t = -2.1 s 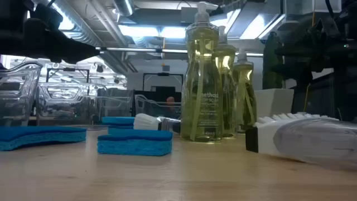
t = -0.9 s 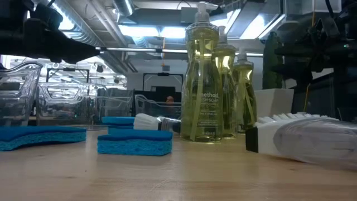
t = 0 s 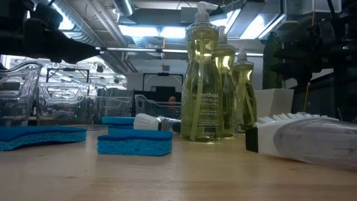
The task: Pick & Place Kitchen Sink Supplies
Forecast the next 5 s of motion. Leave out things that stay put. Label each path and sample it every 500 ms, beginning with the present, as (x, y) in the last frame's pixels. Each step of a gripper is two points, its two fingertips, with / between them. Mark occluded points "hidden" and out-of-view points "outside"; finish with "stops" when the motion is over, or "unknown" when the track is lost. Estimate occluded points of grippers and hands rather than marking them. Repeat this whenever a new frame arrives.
yellow dish soap bottle: (244, 94) (244, 94) (244, 94) (244, 94) (244, 94) (244, 94) (244, 94) (238, 75) (222, 60) (203, 61) (194, 75)
robot's right gripper: (273, 61)/(270, 73) (271, 54)/(270, 71) (276, 25)/(270, 44) (257, 36)/(258, 47) (238, 46)/(247, 51) (236, 55)/(246, 60) (239, 57)/(243, 58) (234, 39)/(238, 42) (219, 6)/(222, 8) (195, 24)/(198, 27) (187, 47)/(190, 48)

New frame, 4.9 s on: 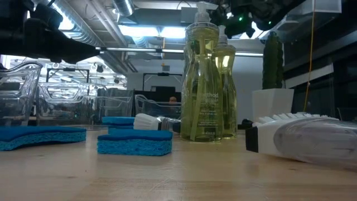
yellow dish soap bottle: (195, 71) (191, 88) hidden hidden hidden hidden hidden hidden hidden hidden hidden
robot's right gripper: (188, 41)/(192, 43) (186, 55)/(189, 56) (194, 63)/(197, 64) (193, 66)/(198, 67) (192, 66)/(199, 67) (196, 68)/(208, 68) (194, 62)/(207, 63) (196, 42)/(208, 45) (195, 24)/(203, 31) (206, 15)/(205, 26) (218, 26)/(213, 37)

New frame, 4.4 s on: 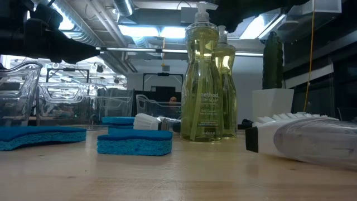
yellow dish soap bottle: (223, 88) (221, 87) (220, 87) (219, 87) (219, 87) (219, 87) (218, 84) (210, 70) (197, 51) (188, 55) (175, 71)
robot's right gripper: (201, 17)/(202, 26) (217, 27)/(213, 37) (220, 22)/(214, 36) (223, 18)/(216, 34) (218, 30)/(214, 43) (209, 36)/(207, 49) (204, 34)/(203, 40) (201, 24)/(201, 27) outside (185, 12)/(186, 14) (174, 34)/(176, 36)

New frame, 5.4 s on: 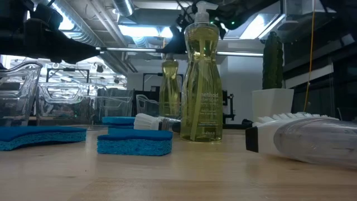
yellow dish soap bottle: (170, 87) (172, 92) (169, 98) stops
robot's right gripper: (162, 51)/(164, 51) (169, 56)/(170, 58) (165, 65)/(167, 66) (164, 63)/(168, 66) (161, 59)/(170, 64) (154, 46)/(162, 52) (147, 21)/(149, 34) (176, 7)/(173, 27) outside/(200, 13) outside outside/(263, 1)

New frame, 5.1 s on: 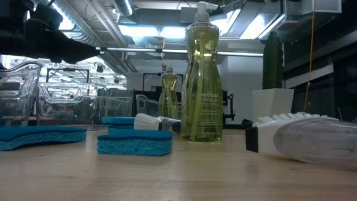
yellow dish soap bottle: hidden hidden hidden hidden hidden hidden hidden hidden (331, 77) (305, 80) (260, 85)
robot's right gripper: outside/(274, 3) outside/(339, 1) outside outside outside outside outside outside (348, 5)/(342, 9) (293, 18)/(291, 21) (254, 23)/(253, 26)

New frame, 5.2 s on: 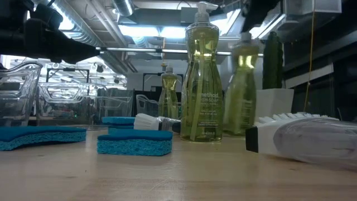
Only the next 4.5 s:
yellow dish soap bottle: (242, 87) (233, 88) (233, 88) (233, 88) (233, 88) (232, 88) (230, 88) (216, 60) (206, 48) (201, 56)
robot's right gripper: (242, 35)/(241, 37) (226, 34)/(225, 39) (228, 25)/(227, 33) (257, 20)/(259, 31) (225, 35)/(231, 45) (223, 41)/(230, 49) (220, 45)/(223, 48) (212, 17)/(215, 20) (207, 4)/(211, 8) (198, 25)/(202, 28)

